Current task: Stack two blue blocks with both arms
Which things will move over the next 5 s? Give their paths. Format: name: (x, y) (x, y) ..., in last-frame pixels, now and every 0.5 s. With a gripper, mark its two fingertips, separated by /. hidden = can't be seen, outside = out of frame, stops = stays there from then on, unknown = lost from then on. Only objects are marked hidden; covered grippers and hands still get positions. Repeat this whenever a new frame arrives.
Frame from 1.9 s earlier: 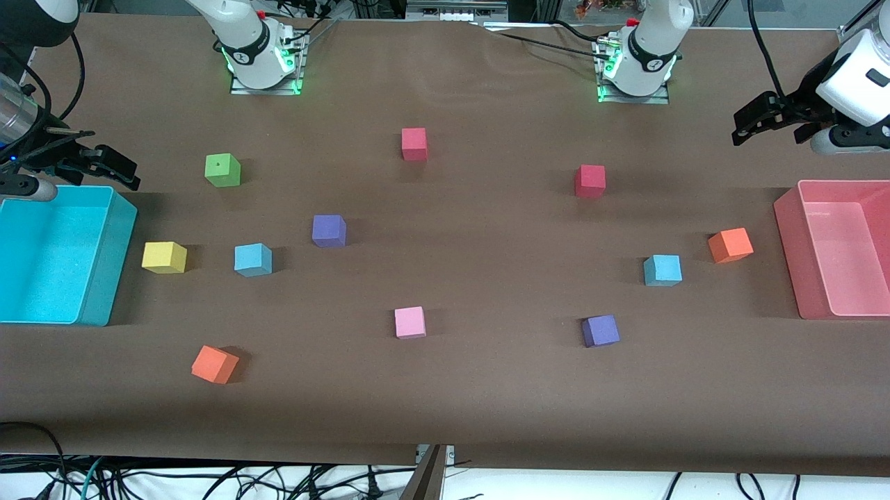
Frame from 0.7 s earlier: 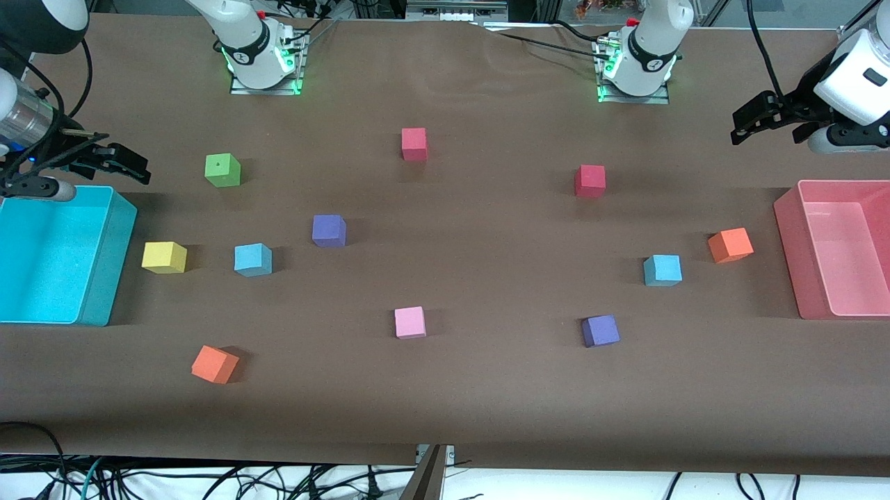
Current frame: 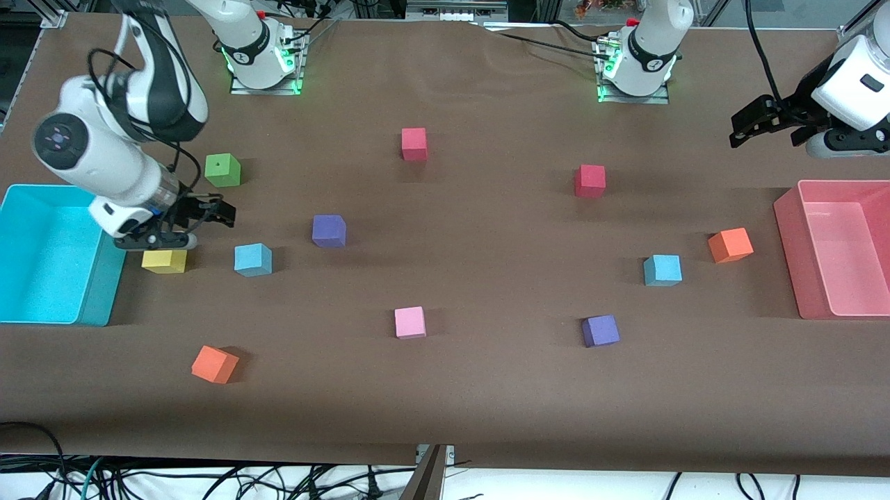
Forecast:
light blue block: (253, 260) (253, 260) (253, 260) (252, 263) (244, 265) (242, 250) (299, 239) (373, 227) (415, 223) stops
robot's right gripper: (188, 224)/(229, 223) (222, 243)/(259, 242) (230, 253)/(266, 249) (242, 264)/(269, 260) (232, 270)/(256, 265) (212, 253)/(240, 247) (299, 229)/(326, 229) (385, 222)/(410, 222) (409, 223)/(432, 222) (406, 229)/(430, 228) (404, 232)/(440, 230)

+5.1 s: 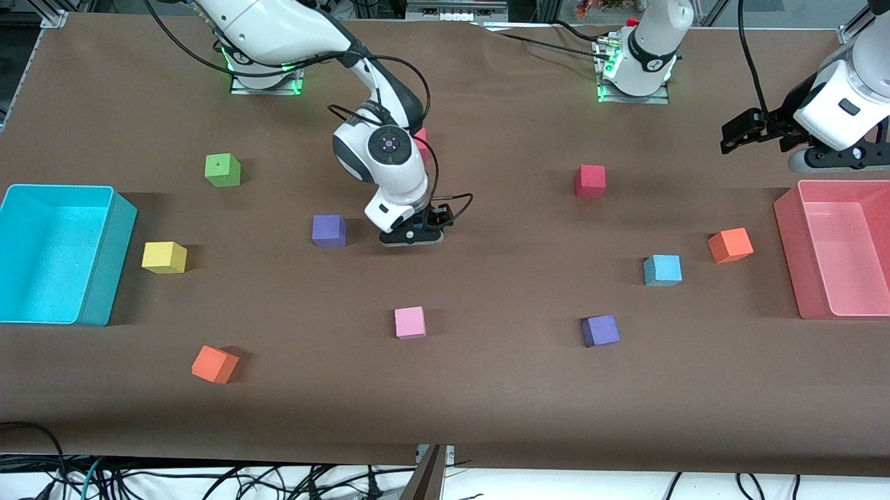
light blue block: (662, 269) (662, 269) (662, 269) (662, 269) (662, 269) (662, 269) (661, 276) (614, 256) (585, 243) hidden hidden
robot's left gripper: (725, 148)/(779, 145) (713, 170)/(764, 168) (688, 209)/(733, 206) (673, 250)/(714, 247) (656, 267)/(693, 265) (644, 266)/(680, 264) (650, 270)/(672, 269) (640, 250)/(667, 249) (507, 224)/(531, 221) (425, 225)/(447, 221) (411, 218)/(433, 214)
robot's right gripper: (403, 232)/(440, 230) (369, 218)/(408, 210) (348, 202)/(382, 183) (360, 206)/(386, 178) (373, 216)/(393, 186) (384, 213)/(403, 184) (391, 219)/(409, 190) stops

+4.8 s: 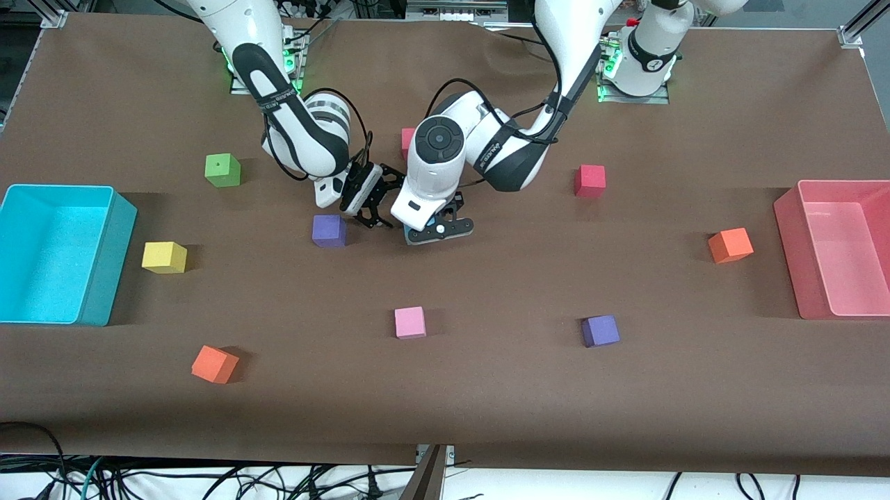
robot's left gripper: (414, 220)/(435, 216) (409, 213)/(430, 209) (406, 210)/(427, 206) (400, 213)/(431, 206) (395, 216)/(433, 209) (454, 240)/(496, 229) (614, 221)/(658, 205) (732, 188)/(784, 179) (745, 171)/(799, 163) stops
robot's right gripper: (392, 223)/(411, 195) (392, 224)/(411, 195) (392, 224)/(411, 195) (390, 225)/(410, 196) (389, 226)/(409, 198) (377, 223)/(399, 196) (373, 204)/(397, 182) (371, 188)/(390, 168) (283, 189)/(312, 169) (185, 178)/(229, 169) (103, 155)/(158, 153)

